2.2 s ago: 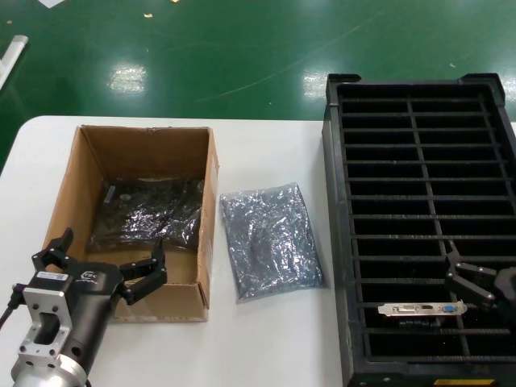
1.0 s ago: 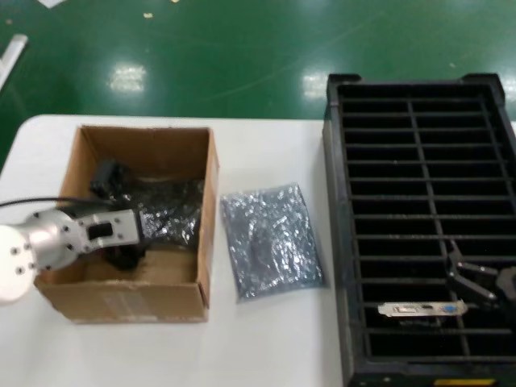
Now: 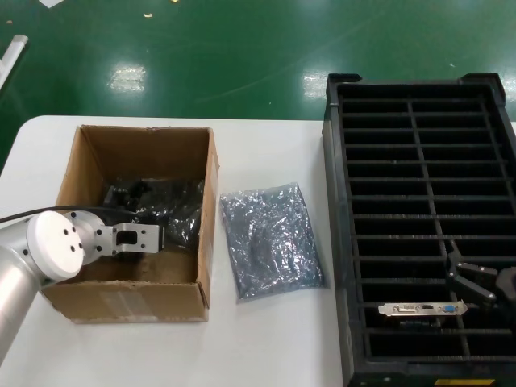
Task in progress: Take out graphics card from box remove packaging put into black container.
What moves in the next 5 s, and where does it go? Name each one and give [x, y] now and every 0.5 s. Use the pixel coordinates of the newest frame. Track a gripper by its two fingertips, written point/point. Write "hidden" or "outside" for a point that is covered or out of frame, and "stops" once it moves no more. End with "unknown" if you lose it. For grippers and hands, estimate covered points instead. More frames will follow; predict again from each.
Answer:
graphics card: [149, 214] [150, 211] [148, 202] [142, 182] [127, 153] [139, 181] [178, 215] [201, 223] [208, 226] stops
translucent antistatic bag: [149, 214] [151, 211] [151, 202] [147, 181] [130, 154] [145, 183] [187, 218] [210, 225] [216, 226] stops
left gripper: [129, 195]/[131, 244] [132, 206]/[133, 220] [131, 196]/[131, 206] [127, 178]/[127, 188] [108, 138]/[107, 148] [118, 161]/[115, 170] [157, 195]/[155, 204] [183, 201]/[181, 210] [193, 202]/[191, 210] stops
right gripper: [451, 240]/[514, 222] [451, 240]/[514, 222] [451, 240]/[514, 222] [451, 240]/[514, 222] [451, 240]/[514, 222] [451, 240]/[514, 222] [451, 240]/[514, 222] [450, 230]/[514, 211] [440, 201]/[514, 184] [391, 164]/[471, 144] [343, 160]/[405, 137]

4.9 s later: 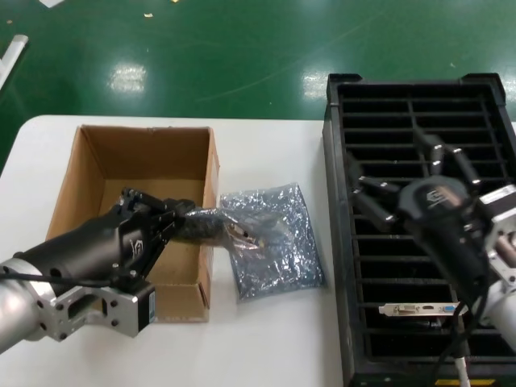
right gripper: [348, 153]/[416, 127] [323, 188]/[360, 173] [298, 223]/[303, 219] [276, 234]/[280, 230] [254, 245]/[257, 241] [243, 245]/[252, 229] [231, 245]/[246, 216] [232, 235]/[245, 218] [234, 245]/[245, 227] [229, 239]/[241, 226] [228, 238]/[240, 224]

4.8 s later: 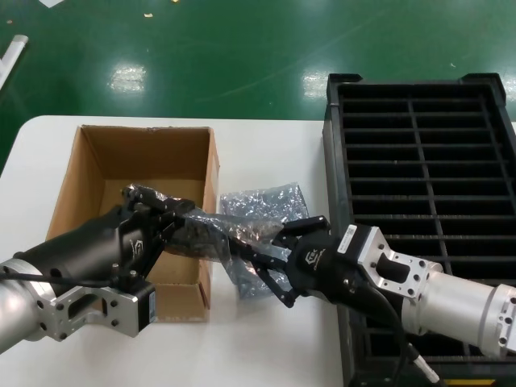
graphics card: [203, 231] [205, 226] [205, 228] [209, 226] [224, 221] [245, 213] [266, 206] [333, 190] [388, 183] [397, 181] [402, 204]
translucent antistatic bag: [211, 233] [214, 232] [212, 230] [215, 230] [216, 225] [217, 216] [218, 208] [234, 204] [237, 209] stops
right gripper: [227, 238]/[238, 226] [229, 239]/[244, 221] [228, 236]/[244, 220] [241, 237]/[251, 224] [257, 230]/[263, 218] [274, 216]/[280, 205] [292, 203]/[297, 193] [361, 193]/[367, 181] [413, 185]/[418, 173] [422, 184]/[427, 172] [420, 201]/[423, 189]

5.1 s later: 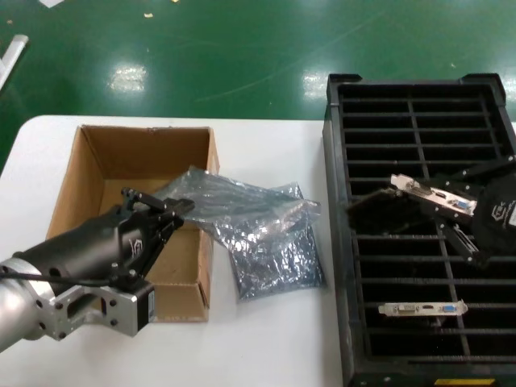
graphics card: [403, 210] [408, 252] [403, 260] [409, 279] [425, 270] [424, 269] [421, 269] [421, 278] [422, 286] [420, 282] [416, 282]
right gripper: [419, 205]/[422, 193] [419, 244]/[419, 233] [413, 253]/[412, 242] [416, 269]/[414, 258] [433, 262]/[431, 251] [431, 261]/[430, 250] [426, 260]/[425, 249] [426, 268]/[424, 256] [426, 274]/[425, 263] [425, 269]/[423, 258] [420, 270]/[419, 259]

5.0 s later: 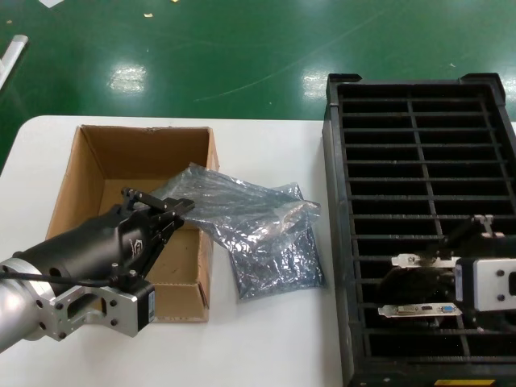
graphics card: [416, 282] [417, 278] [412, 289] [409, 297] stops
translucent antistatic bag: [236, 210] [236, 210] [236, 210] [236, 210] [236, 210] [284, 202] [343, 210] [316, 218] [290, 226] [281, 240] [283, 259]
left gripper: [194, 202]/[193, 208] [194, 202]/[193, 208] [194, 202]/[193, 208] [194, 202]/[193, 208] [194, 202]/[193, 208] [232, 191]/[231, 198] [308, 230]/[308, 235] [296, 220]/[299, 223] [284, 210]/[289, 210] [235, 168]/[264, 188] [162, 105]/[227, 160]
right gripper: [420, 270]/[419, 259] [418, 266]/[418, 255] [410, 276]/[409, 264] [406, 284]/[415, 239] [414, 226]/[443, 152] [435, 187]/[497, 97] [436, 189]/[502, 96] [436, 190]/[502, 97] [436, 190]/[502, 97] [429, 192]/[495, 100] [418, 195]/[483, 103]

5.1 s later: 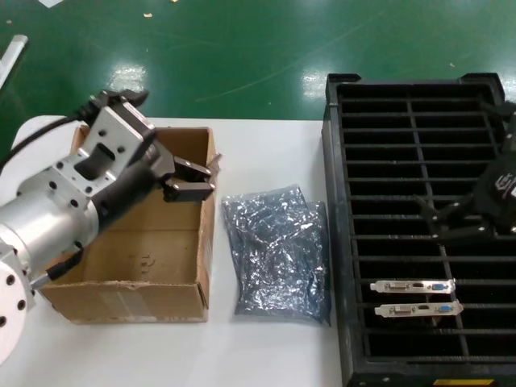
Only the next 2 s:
left gripper: [148, 93]/[220, 155] [176, 106]/[253, 169] [172, 119]/[255, 175] [131, 161]/[216, 198] [90, 202]/[177, 220]
right gripper: [415, 196]/[481, 104] [387, 200]/[460, 118] [384, 194]/[469, 128] [410, 208]/[493, 165] [436, 221]/[514, 202]

